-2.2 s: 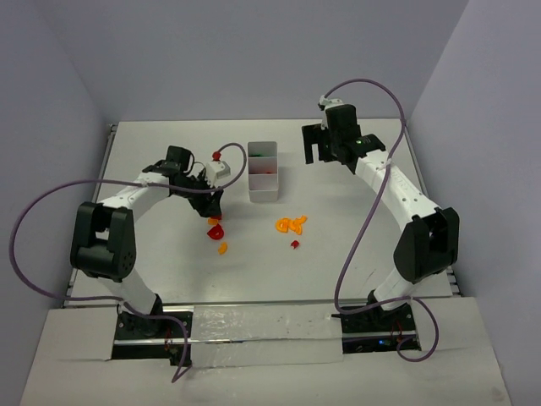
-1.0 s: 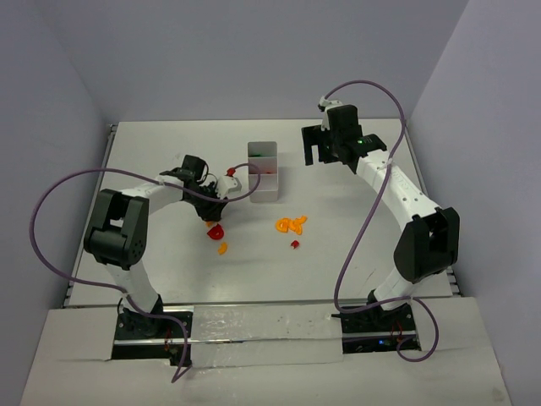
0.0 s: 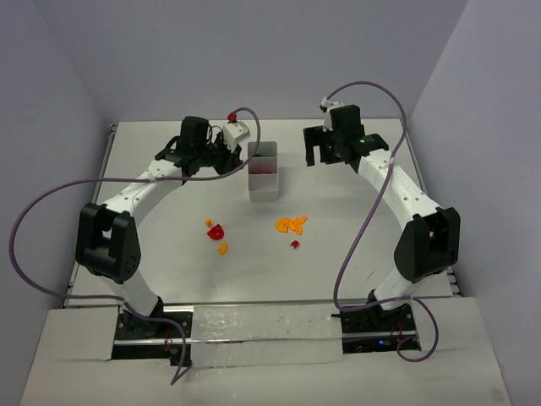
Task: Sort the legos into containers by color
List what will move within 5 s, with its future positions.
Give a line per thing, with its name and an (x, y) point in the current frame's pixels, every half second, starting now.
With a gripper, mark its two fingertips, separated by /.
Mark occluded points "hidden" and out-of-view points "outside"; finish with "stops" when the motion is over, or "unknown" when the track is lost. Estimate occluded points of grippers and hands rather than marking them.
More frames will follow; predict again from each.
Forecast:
large rounded red lego: (216, 233) (216, 233) (216, 233) (216, 233) (216, 233) (216, 233) (216, 233) (216, 233) (215, 227) (225, 201) (249, 164)
robot's left gripper: (241, 163)/(243, 166) (255, 159)/(258, 162) (257, 154)/(265, 162) (240, 180)/(245, 189) (216, 231)/(222, 238) (212, 226)/(219, 232) (211, 224)/(218, 230) (212, 224)/(219, 230) (214, 227)/(217, 229) (226, 195)/(229, 198) (246, 159)/(250, 162)
robot's right gripper: (308, 159)/(335, 154) (312, 163)/(339, 158) (313, 166)/(340, 161) (313, 171)/(340, 166) stops

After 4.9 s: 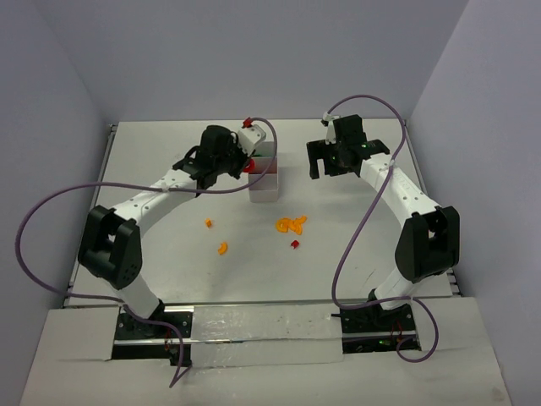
large rounded red lego: (248, 165) (257, 158) (259, 162) hidden (263, 172) stops
robot's left gripper: (246, 160)/(249, 163) (255, 151)/(258, 154) (256, 155)/(259, 158) (254, 156)/(261, 162) (257, 153)/(265, 161) (215, 139)/(225, 144) (213, 169)/(223, 175) (208, 173)/(218, 180) (203, 170)/(212, 175) stops
robot's right gripper: (312, 174)/(338, 169) (312, 174)/(338, 169) (312, 176)/(338, 171) (312, 176)/(338, 171) (310, 183)/(335, 176) (293, 235)/(306, 223) (290, 251)/(301, 236) (303, 245)/(295, 225) (303, 246)/(293, 233) (301, 251)/(292, 240) (297, 248)/(294, 243)

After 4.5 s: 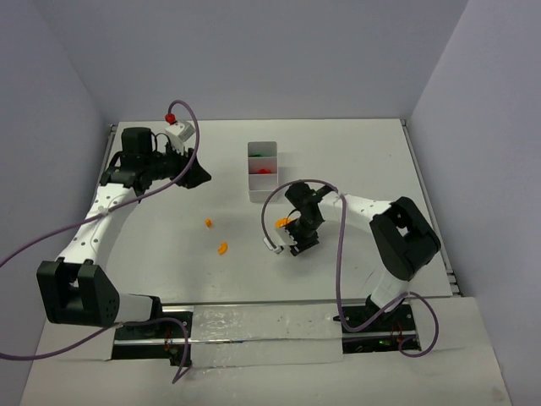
robot's left gripper: (202, 171)/(211, 176) (202, 171)/(211, 177) (200, 169)/(209, 174) (196, 167)/(210, 173) (191, 166)/(212, 173) (191, 172)/(209, 180) (205, 207)/(218, 214) (203, 219)/(210, 223) (210, 208)/(212, 209) (242, 175)/(245, 176) (258, 177)/(260, 178)
robot's right gripper: (300, 250)/(292, 239) (297, 248)/(294, 243) (280, 207)/(278, 202) (271, 173)/(271, 169) (270, 171)/(270, 162) (269, 177)/(269, 150) (284, 169)/(296, 142) (303, 179)/(319, 157) (301, 186)/(318, 164) (302, 196)/(321, 178) (305, 195)/(325, 178)

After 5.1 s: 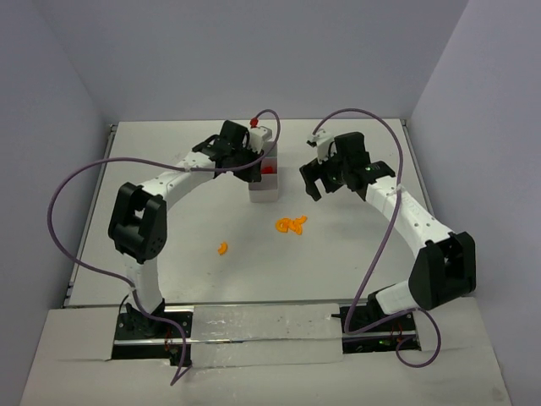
curved orange lego: (222, 249) (222, 249) (222, 249) (222, 249) (222, 249) (222, 249) (223, 250) hidden hidden hidden (261, 185)
robot's left gripper: (258, 178)/(260, 179) (254, 176)/(266, 182) (227, 149)/(249, 156) (198, 205)/(219, 217) (209, 239)/(222, 251) (216, 243)/(228, 253) (220, 249)/(227, 255) (226, 245)/(230, 248) (239, 186)/(244, 188) (250, 181)/(254, 183) (255, 178)/(261, 181)
robot's right gripper: (307, 190)/(329, 175) (312, 181)/(336, 168) (288, 200)/(307, 179) (272, 219)/(289, 198) (299, 202)/(322, 190) (301, 201)/(323, 190) (302, 201)/(325, 189) stops

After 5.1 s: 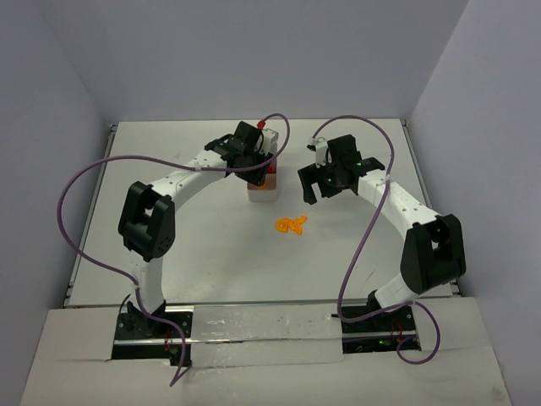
curved orange lego: (298, 228) (298, 228) (298, 228) (298, 228) (298, 228) (298, 228) (298, 227) (298, 225) (293, 219) (288, 212) (288, 212)
robot's left gripper: (253, 178)/(263, 183) (252, 166)/(266, 173) (214, 169)/(226, 174) (207, 171)/(220, 174) (207, 171)/(220, 174) (207, 171)/(220, 174) (207, 171)/(220, 174) (207, 171)/(220, 174) (206, 170)/(219, 173) (194, 166)/(214, 168) (194, 167)/(213, 169)
robot's right gripper: (305, 199)/(328, 189) (308, 204)/(328, 192) (306, 213)/(316, 205) (297, 224)/(307, 218) (295, 230)/(305, 224) (294, 230)/(303, 225) (293, 230)/(299, 227) (295, 224)/(298, 222) (279, 178)/(282, 176) (288, 212)/(299, 205) (282, 209)/(297, 204)

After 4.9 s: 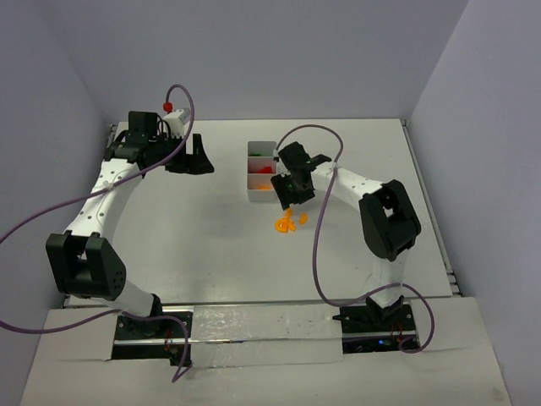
curved orange lego: (288, 212) (288, 212) (289, 213) hidden hidden hidden (270, 187) stops
robot's right gripper: (283, 209)/(299, 203) (282, 212)/(296, 207) (287, 212)/(293, 210) (291, 209)/(296, 207) (272, 182)/(277, 179) (271, 182)/(276, 179) (264, 182)/(278, 174) (279, 190)/(297, 182) (299, 205)/(315, 205) (297, 216)/(311, 216) (301, 214)/(309, 214)

